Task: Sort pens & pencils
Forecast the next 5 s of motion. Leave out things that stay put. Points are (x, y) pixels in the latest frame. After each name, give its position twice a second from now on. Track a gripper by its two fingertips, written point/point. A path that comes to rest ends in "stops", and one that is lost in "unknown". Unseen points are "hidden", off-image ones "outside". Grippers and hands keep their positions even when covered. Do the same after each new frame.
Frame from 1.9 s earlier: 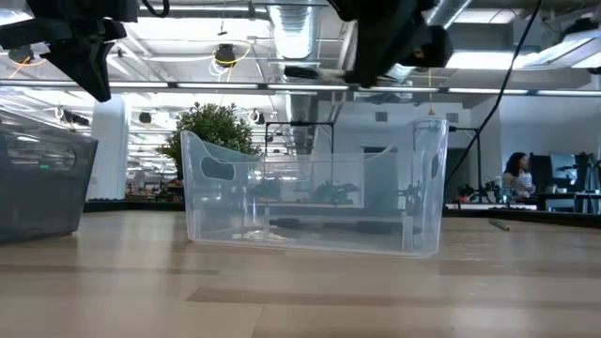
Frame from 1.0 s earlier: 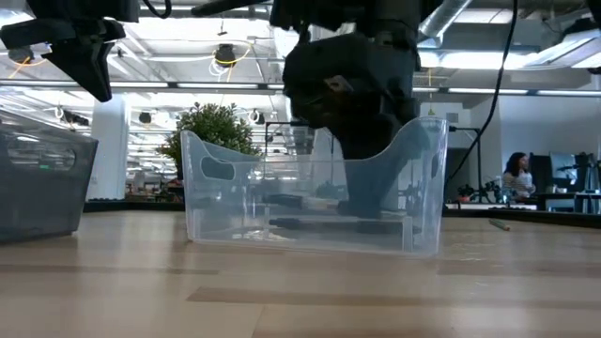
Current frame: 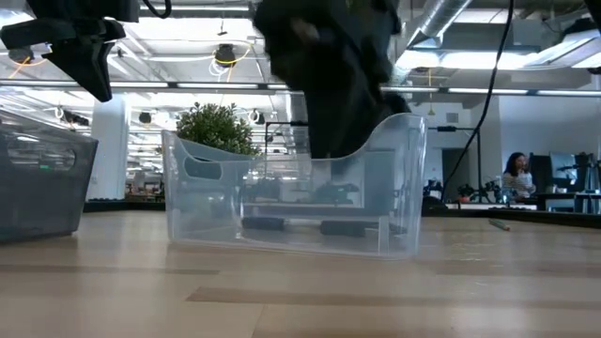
robot's right gripper: (319, 164)/(338, 176) (347, 30)/(364, 46) (426, 25)/(443, 33) (493, 96)/(518, 99) (485, 168)/(511, 173) (490, 203)/(518, 207) (497, 235)/(528, 236) (492, 231)/(521, 232) (491, 232)/(517, 234) (476, 230)/(498, 233) (487, 236)/(504, 239)

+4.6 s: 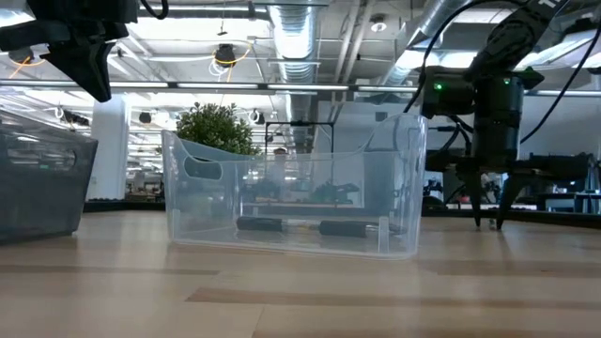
green pen: (493, 224) (487, 224) (481, 224) (476, 223) (472, 223) (463, 221) (421, 193) (339, 87) (298, 6) (269, 13) (268, 10)
robot's left gripper: (108, 101)/(105, 102) (108, 101)/(105, 102) (108, 101)/(105, 102) (109, 100)/(107, 102) (109, 100)/(107, 102) (111, 100)/(109, 101) (111, 100)/(109, 101) (135, 93)/(134, 94) (168, 63)/(166, 62) outside outside
robot's right gripper: (474, 230)/(496, 233) (490, 238)/(504, 239) (493, 237)/(501, 238) (482, 229)/(488, 229) (485, 229)/(492, 229) (477, 227)/(483, 228) (450, 211)/(456, 213) (349, 100)/(353, 104) outside/(302, 4) (271, 17)/(274, 22) (268, 16)/(272, 20)

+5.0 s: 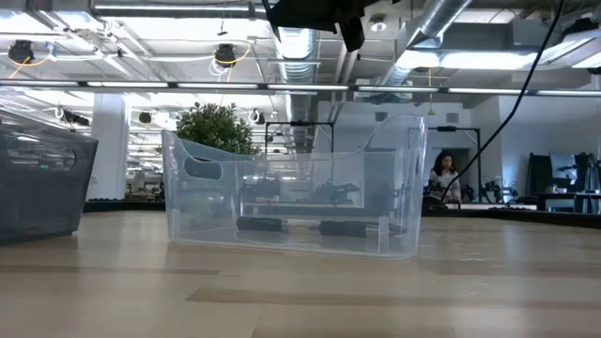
green pen: (268, 10) (267, 9) (268, 20) (270, 30) (270, 27) (265, 7) (268, 3) (267, 5) (261, 15) (226, 12) (170, 7)
robot's left gripper: outside outside outside (220, 8)/(214, 5) outside outside outside outside outside outside outside
robot's right gripper: (268, 16)/(272, 20) (268, 15)/(271, 20) (267, 10)/(269, 15) (273, 32)/(276, 37) (281, 48)/(284, 53) (265, 6)/(268, 11) outside/(266, 4) (264, 1)/(267, 7) (269, 19)/(272, 24) (301, 80)/(305, 86) (332, 118)/(339, 124)

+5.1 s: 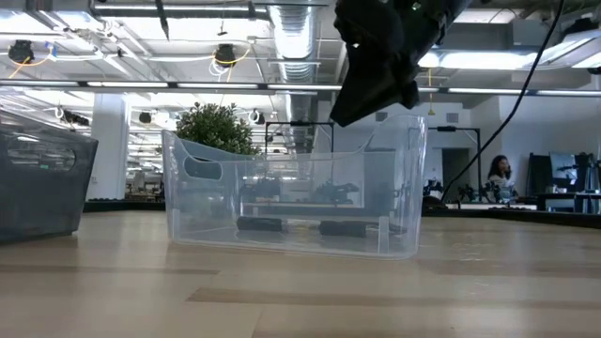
green pen: (159, 7) (100, 7) (5, 64) hidden hidden hidden hidden hidden (30, 154) stops
robot's left gripper: outside outside (29, 43)/(30, 41) (4, 63)/(5, 61) (2, 92)/(4, 90) outside outside outside outside (23, 103)/(33, 89) (58, 126)/(68, 118)
robot's right gripper: (332, 118)/(339, 125) (332, 126)/(338, 130) (345, 134)/(349, 136) stops

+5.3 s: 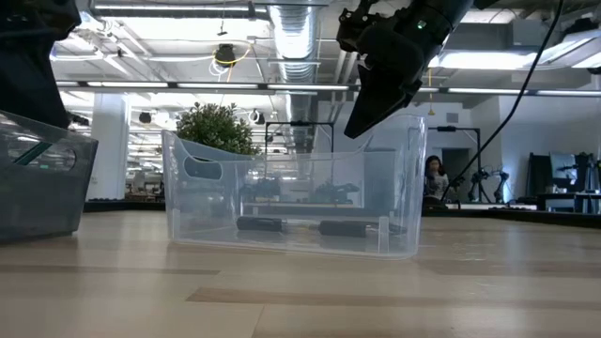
robot's left gripper: (55, 135)/(66, 127) (63, 131)/(73, 124) (33, 146)/(44, 141) (36, 123)/(45, 118) (116, 64)/(121, 62) (132, 71)/(136, 68) (154, 88)/(158, 86) (157, 97)/(161, 94) (149, 107)/(154, 104) stops
robot's right gripper: (346, 135)/(350, 136) (346, 135)/(350, 136) (347, 135)/(350, 136) (345, 134)/(348, 133) (339, 81)/(343, 82) (377, 71)/(381, 74) (406, 88)/(411, 92) (428, 108)/(432, 112) (447, 111)/(450, 116) (457, 99)/(459, 106) (456, 101)/(459, 107)

